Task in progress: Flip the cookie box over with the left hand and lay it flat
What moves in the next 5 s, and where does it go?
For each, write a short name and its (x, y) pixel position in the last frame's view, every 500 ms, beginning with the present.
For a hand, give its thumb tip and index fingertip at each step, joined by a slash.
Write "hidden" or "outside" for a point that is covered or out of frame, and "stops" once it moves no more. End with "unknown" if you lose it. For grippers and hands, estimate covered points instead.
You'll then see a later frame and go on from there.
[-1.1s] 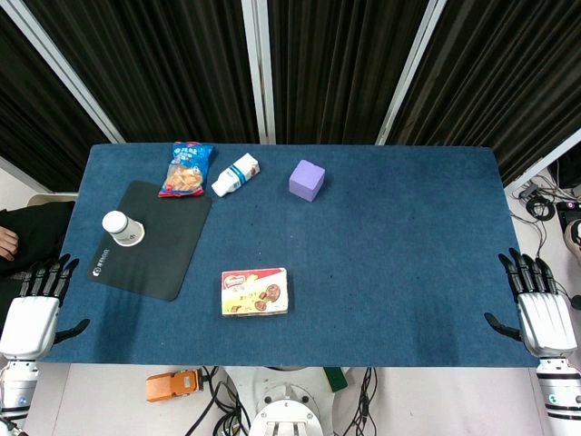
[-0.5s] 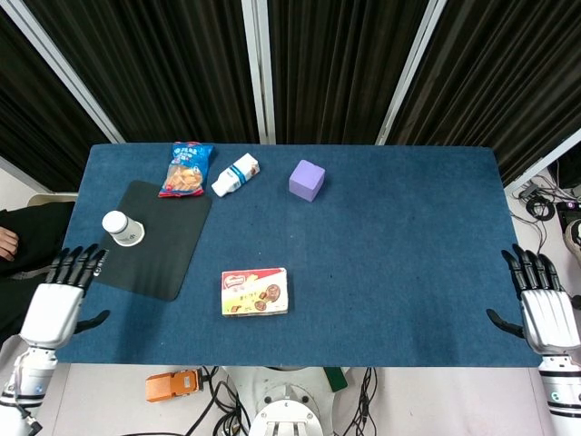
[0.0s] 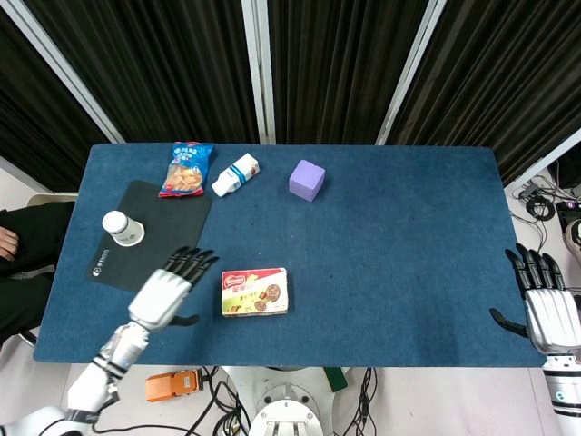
red and yellow cookie box: (254, 292) (254, 292) (254, 292) (255, 291) (260, 289) (291, 268) (289, 253) (276, 251) (265, 245) (261, 244) (261, 244)
left robot hand: (198, 318)/(218, 258) (242, 322)/(270, 262) (265, 325)/(287, 267) (267, 318)/(284, 261) (273, 312)/(285, 261) (303, 290)/(310, 236) (297, 273)/(302, 221) (281, 271)/(286, 219) (261, 267)/(267, 209) (246, 267)/(257, 206) (244, 267)/(263, 206)

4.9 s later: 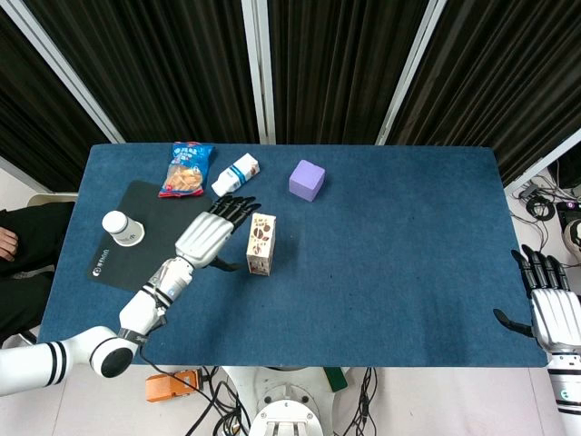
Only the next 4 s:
red and yellow cookie box: (261, 244) (261, 244) (261, 244) (262, 247) (282, 244) (299, 244) (292, 243) (285, 243) (283, 242)
left robot hand: (241, 266)/(261, 205) (253, 268)/(275, 207) (262, 265)/(281, 205) (263, 263)/(271, 213) (278, 259)/(279, 209) (288, 261)/(287, 212) (277, 263)/(279, 213) (257, 260)/(259, 202) (216, 245)/(211, 185)

